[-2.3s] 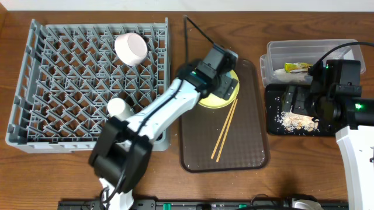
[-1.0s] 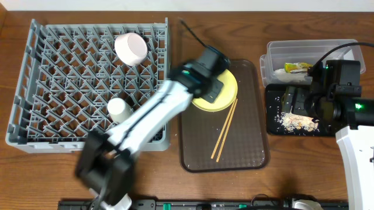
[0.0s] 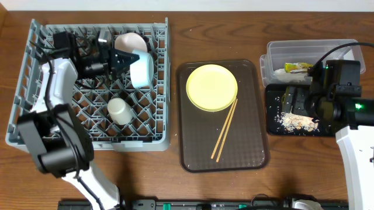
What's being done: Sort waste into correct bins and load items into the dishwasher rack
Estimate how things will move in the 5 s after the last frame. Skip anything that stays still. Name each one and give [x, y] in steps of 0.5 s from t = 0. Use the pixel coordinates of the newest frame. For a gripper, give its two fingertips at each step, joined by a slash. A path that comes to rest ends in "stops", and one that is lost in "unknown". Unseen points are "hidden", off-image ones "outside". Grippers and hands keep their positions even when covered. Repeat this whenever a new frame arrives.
light blue bowl: [141, 69] [136, 74] [133, 76] [132, 75] [134, 79] [134, 84] [133, 87] [132, 89] stops
left gripper: [138, 56]/[139, 59] [131, 59]/[132, 62] [129, 60]/[129, 63] [125, 61]/[125, 63] [126, 61]/[125, 65] [125, 62]/[125, 66] [123, 55]/[124, 63] [120, 49]/[124, 59] [152, 62]/[160, 74] [195, 93]/[208, 98] [217, 122]/[231, 128]

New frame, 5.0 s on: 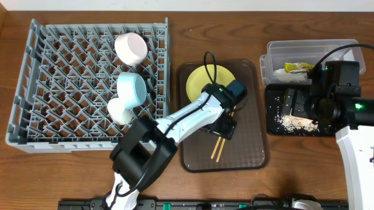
light blue bowl: [131, 90] [131, 90] [131, 90] [131, 90] [131, 90] [131, 90] [131, 90] hidden hidden hidden [105, 83]
wooden chopstick: [224, 128] [224, 128] [223, 129] [222, 129] [218, 123] [173, 89] [161, 92] [162, 98] stops
left gripper: [217, 122]/[231, 128] [217, 124]/[230, 129] [219, 128]/[230, 133] [220, 130]/[226, 133] [216, 124]/[219, 126] [171, 91]/[175, 92] [160, 90]/[163, 91] [153, 92]/[163, 94] [141, 99]/[151, 101] [135, 93]/[145, 95] [151, 95]/[161, 98]

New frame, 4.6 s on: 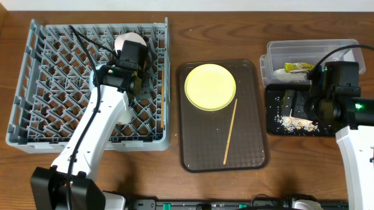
wooden chopstick: [230, 131] [230, 131] [230, 131] [230, 131] [230, 131] [228, 123] [208, 101] [162, 76] [157, 88] stops
left gripper: [134, 90]/[144, 92] [157, 97]/[167, 100] [180, 104]/[190, 108] [212, 121]/[221, 125] [225, 135]/[233, 138] [223, 130]/[229, 132] [203, 109]/[207, 111] [160, 85]/[164, 86] [162, 90]/[168, 92] [190, 90]/[199, 95] [215, 103]/[224, 109]

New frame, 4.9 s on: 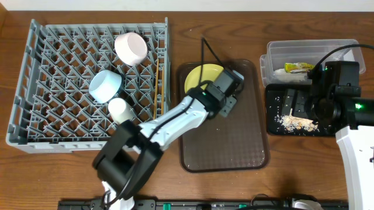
yellow plate: [210, 87] [209, 87] [208, 93] [189, 76] [158, 71] [156, 69] [163, 65] [158, 76] [161, 83] stops
left gripper: [215, 102]/[226, 109] [216, 106]/[220, 110] [218, 109]/[221, 112] [199, 83]/[201, 87] [171, 65]/[171, 68] [165, 60]/[165, 63] [164, 53]/[164, 56] [159, 59]/[160, 63] [150, 66]/[152, 74] [129, 92]/[131, 105] [104, 113]/[122, 121]
right gripper: [288, 90]/[284, 115] [288, 90]/[284, 115] [289, 91]/[284, 116] [289, 92]/[284, 116] [289, 92]/[284, 116] [289, 92]/[284, 116] [289, 92]/[284, 116] [289, 91]/[284, 116] [288, 87]/[284, 111] [282, 88]/[280, 111] [285, 107]/[283, 130]

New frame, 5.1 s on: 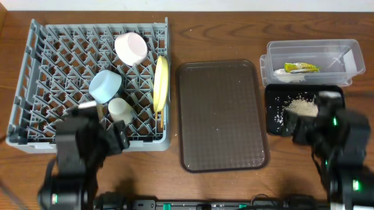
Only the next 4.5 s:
left gripper: [98, 117]/[121, 124] [95, 125]/[120, 127] [93, 130]/[120, 130] [93, 130]/[120, 130] [93, 130]/[120, 130] [93, 130]/[120, 130] [93, 129]/[121, 129] [96, 123]/[129, 123] [96, 120]/[130, 116] [96, 120]/[130, 116]
right gripper: [286, 112]/[285, 134] [285, 131]/[283, 155] [282, 137]/[292, 153] [277, 121]/[316, 117] [271, 118]/[307, 115] stops

